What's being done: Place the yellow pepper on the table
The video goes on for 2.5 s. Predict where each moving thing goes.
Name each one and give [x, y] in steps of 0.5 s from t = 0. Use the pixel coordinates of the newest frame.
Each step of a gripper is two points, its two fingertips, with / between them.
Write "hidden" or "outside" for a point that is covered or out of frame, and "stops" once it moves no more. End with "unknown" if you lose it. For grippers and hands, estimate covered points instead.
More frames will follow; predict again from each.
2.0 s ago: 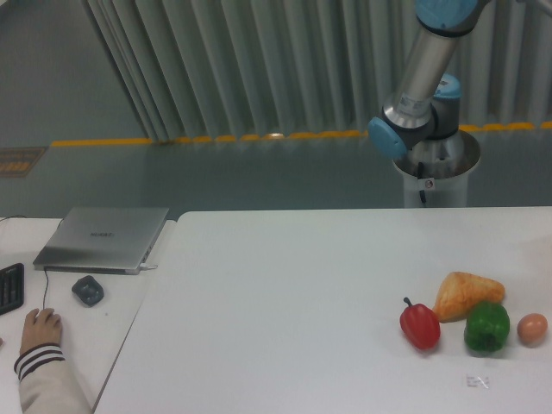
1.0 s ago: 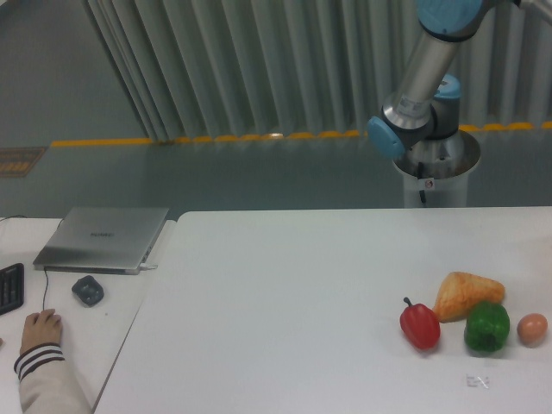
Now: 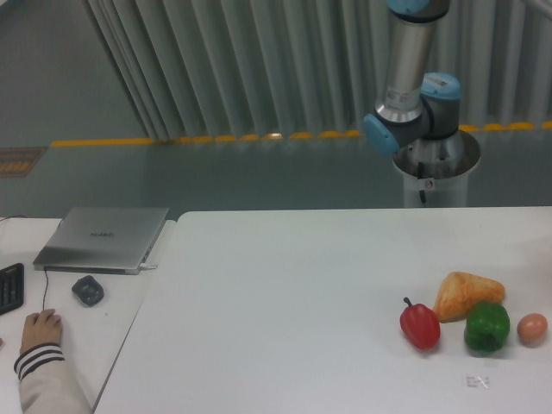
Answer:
brown egg: [532, 329] [534, 330] [536, 331] [538, 332] [541, 333] [543, 333]
gripper: outside outside outside/[543, 287] outside/[539, 267] outside/[535, 244] outside/[533, 246]

